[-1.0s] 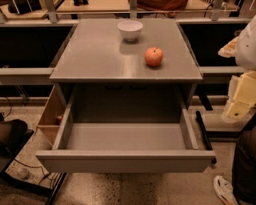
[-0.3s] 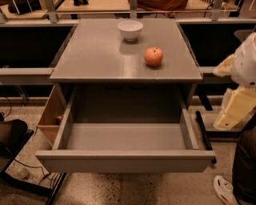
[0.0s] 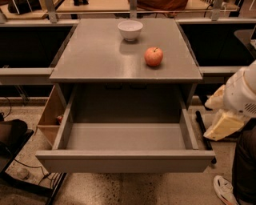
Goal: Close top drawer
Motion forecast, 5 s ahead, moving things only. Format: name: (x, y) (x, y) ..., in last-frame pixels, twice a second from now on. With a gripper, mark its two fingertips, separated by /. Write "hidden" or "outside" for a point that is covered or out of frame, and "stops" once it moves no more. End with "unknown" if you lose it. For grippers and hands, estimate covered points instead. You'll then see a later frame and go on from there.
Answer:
grey drawer: (126, 130) (126, 130) (126, 130) (126, 130) (126, 130) (126, 129) (126, 127) (126, 122) (127, 117) (126, 112) (126, 105)
robot gripper with yellow fingers: (206, 105)/(205, 136) (198, 135)/(197, 145) (190, 156)/(189, 160) (177, 164)/(176, 168) (169, 166)/(168, 170) (165, 167)/(164, 171) (153, 165)/(152, 168) (143, 158)/(142, 162) (138, 149)/(136, 153) (139, 145)/(138, 149) (139, 139)/(138, 143)

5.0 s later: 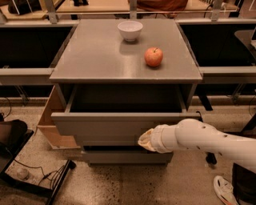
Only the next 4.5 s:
grey drawer: (126, 105) (126, 101) (126, 97) (126, 95) stops
robot gripper with yellow fingers: (139, 139)/(138, 143) (139, 123)/(138, 126) (139, 118)/(138, 121) (139, 113)/(137, 117) (140, 112)/(137, 119) (141, 111)/(136, 124) (142, 111)/(135, 135) (145, 111)/(139, 131) (149, 117)/(147, 126) (156, 116)/(156, 119)

